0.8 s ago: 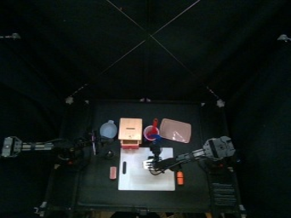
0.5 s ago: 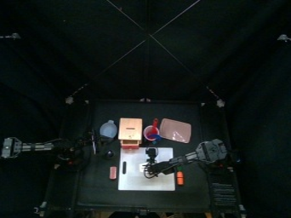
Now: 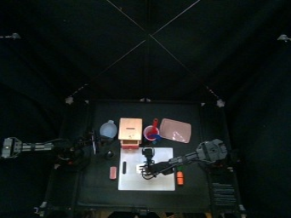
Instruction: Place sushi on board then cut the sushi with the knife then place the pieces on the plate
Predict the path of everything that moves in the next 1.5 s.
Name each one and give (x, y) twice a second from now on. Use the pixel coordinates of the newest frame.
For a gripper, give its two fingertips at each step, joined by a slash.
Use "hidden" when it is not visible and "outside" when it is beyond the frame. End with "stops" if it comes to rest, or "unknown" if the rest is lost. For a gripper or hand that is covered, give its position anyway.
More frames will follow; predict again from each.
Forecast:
white toy knife: (143, 168) (151, 149) (159, 130) (165, 114)
right gripper: (140, 167)/(140, 169) (148, 148)/(148, 151) (156, 130)/(157, 132) (162, 116)/(164, 117)

